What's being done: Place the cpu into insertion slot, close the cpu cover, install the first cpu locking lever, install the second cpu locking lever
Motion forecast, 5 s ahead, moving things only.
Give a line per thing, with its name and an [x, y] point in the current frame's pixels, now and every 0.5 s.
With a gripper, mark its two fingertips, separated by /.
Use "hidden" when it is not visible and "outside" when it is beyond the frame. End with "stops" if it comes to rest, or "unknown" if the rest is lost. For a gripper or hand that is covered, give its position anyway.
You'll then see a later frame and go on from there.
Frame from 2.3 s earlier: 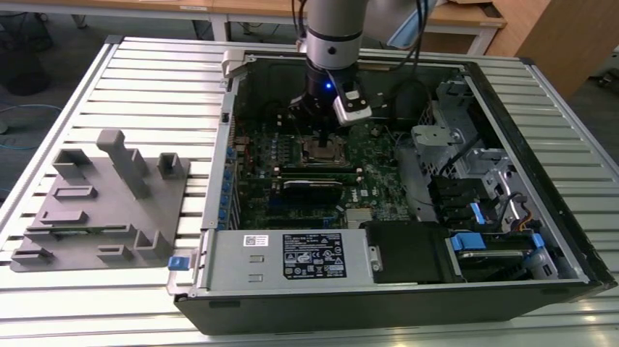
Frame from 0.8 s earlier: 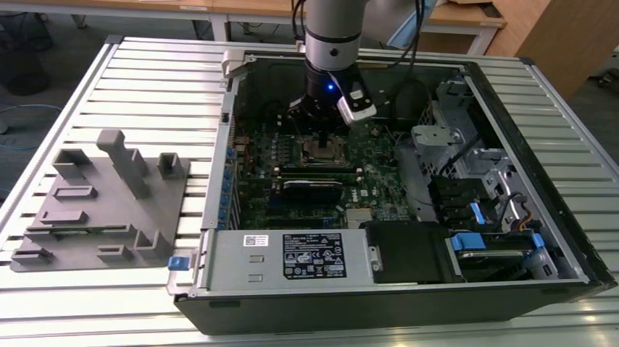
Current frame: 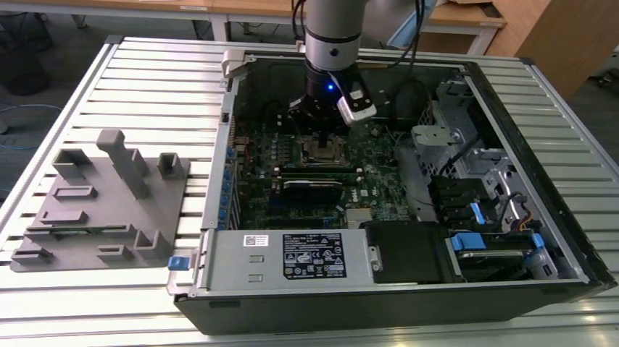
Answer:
gripper: [322, 172]/[322, 172] [320, 172]/[320, 172] [317, 172]/[317, 172] [317, 172]/[317, 172] [316, 172]/[316, 172] [315, 172]/[314, 172] [314, 172]/[314, 172] [314, 173]/[314, 173] [313, 173]/[312, 173] stops

